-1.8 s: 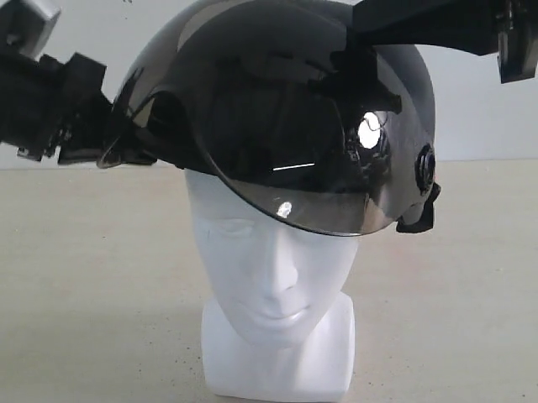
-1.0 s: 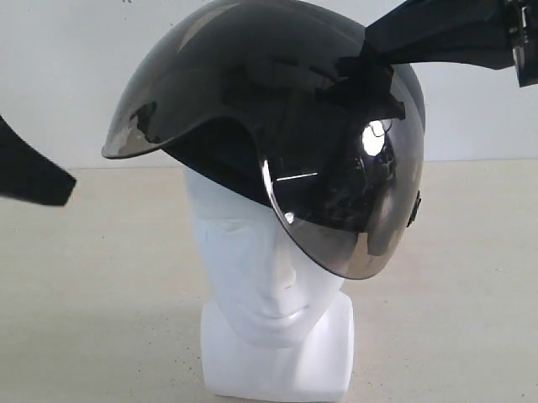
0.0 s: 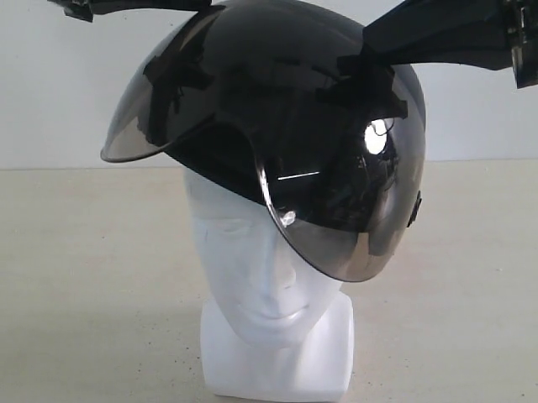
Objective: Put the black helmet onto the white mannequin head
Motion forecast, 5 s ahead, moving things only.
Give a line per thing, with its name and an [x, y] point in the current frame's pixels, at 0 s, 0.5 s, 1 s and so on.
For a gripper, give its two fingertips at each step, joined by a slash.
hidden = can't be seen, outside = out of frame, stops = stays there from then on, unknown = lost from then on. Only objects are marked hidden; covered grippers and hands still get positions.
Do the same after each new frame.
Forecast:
black helmet with tinted visor: [272, 132] [275, 139] [278, 147] [282, 153] [289, 149] [290, 159] [291, 165] [292, 166] [291, 168] [286, 169] [286, 169]
left gripper: [210, 2]/[208, 8] [198, 15]/[193, 35] [189, 30]/[183, 54] [181, 49]/[175, 72] [172, 81]/[165, 102] [166, 103]/[158, 125] [163, 114]/[157, 136] [162, 119]/[155, 142] [153, 124]/[146, 147] [123, 130]/[116, 157] [75, 142]/[69, 175]
right gripper: [364, 31]/[372, 59] [362, 39]/[371, 67] [361, 45]/[369, 73] [360, 46]/[366, 75] [350, 45]/[355, 74] [331, 73]/[336, 100] [339, 133]/[349, 160] [374, 142]/[385, 169] [437, 134]/[448, 160] [475, 113]/[482, 137] [513, 115]/[517, 137]

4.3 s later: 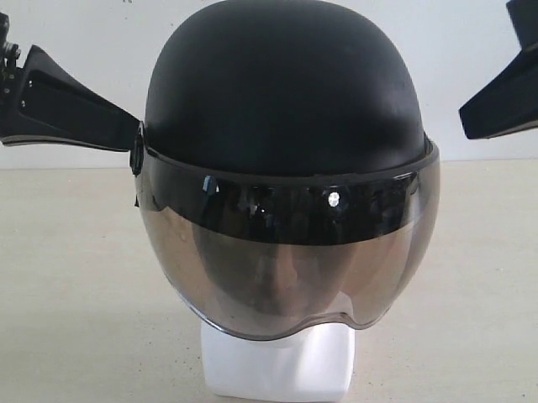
left gripper: [142, 125]/[134, 149] [94, 137]/[87, 168] [46, 149]/[40, 186] outside outside outside outside outside outside outside outside
right gripper: [460, 112]/[468, 137] [498, 114]/[503, 137] [536, 117]/[536, 137] stops

